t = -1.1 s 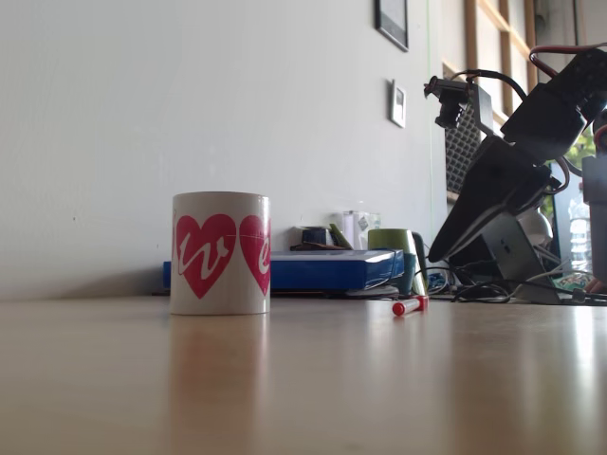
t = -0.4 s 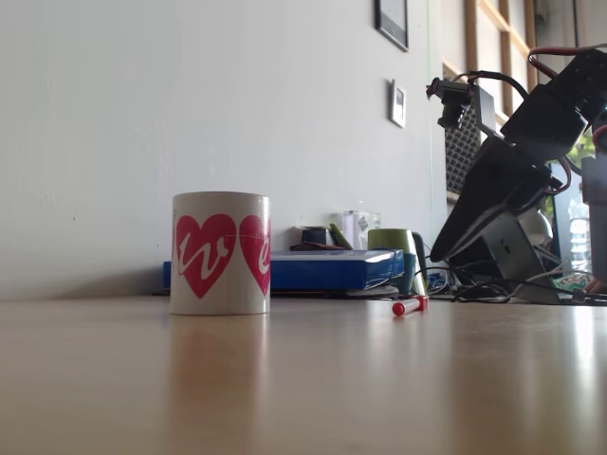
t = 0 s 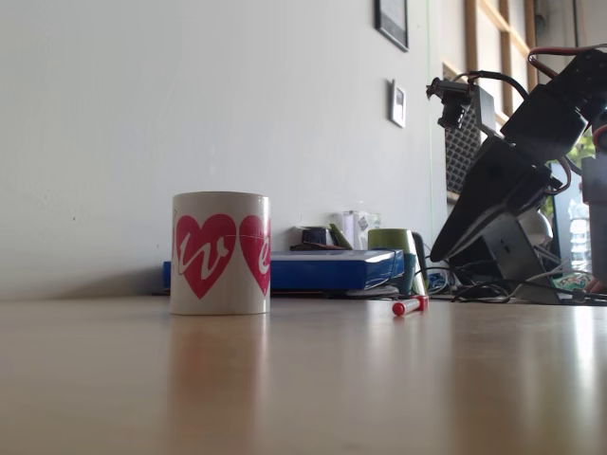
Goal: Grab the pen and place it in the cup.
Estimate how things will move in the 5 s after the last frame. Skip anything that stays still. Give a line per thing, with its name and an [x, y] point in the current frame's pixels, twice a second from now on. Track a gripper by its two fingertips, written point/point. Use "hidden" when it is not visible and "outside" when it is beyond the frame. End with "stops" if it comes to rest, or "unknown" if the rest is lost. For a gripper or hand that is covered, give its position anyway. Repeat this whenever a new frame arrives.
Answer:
gripper: [415, 243]/[415, 243] [415, 243]/[415, 243] [414, 242]/[414, 242] [414, 252]/[414, 252] [394, 261]/[394, 261] [372, 259]/[363, 248] [423, 271]/[406, 262] [406, 283]/[386, 276] [388, 310]/[368, 302] [397, 325]/[377, 318] [394, 324]/[375, 318]

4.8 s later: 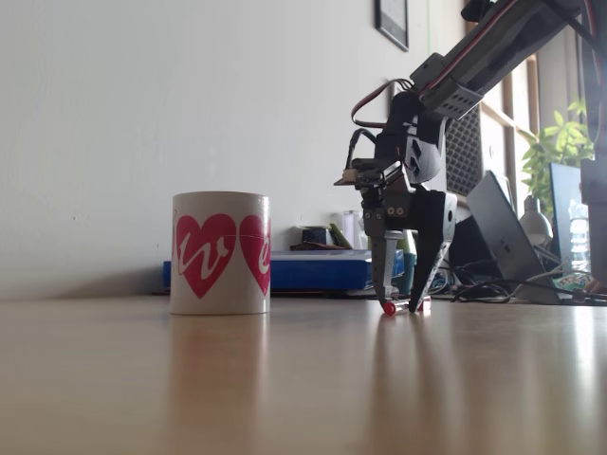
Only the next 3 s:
red and white pen: [407, 306] [410, 305] [377, 224] [306, 107] [248, 75] [227, 127] [215, 133]
gripper: [392, 325]/[373, 318] [396, 322]/[390, 320] [370, 250]/[366, 247] [284, 88]/[285, 86] [229, 79]/[233, 79] [237, 124]/[242, 126] [215, 121]/[220, 123]

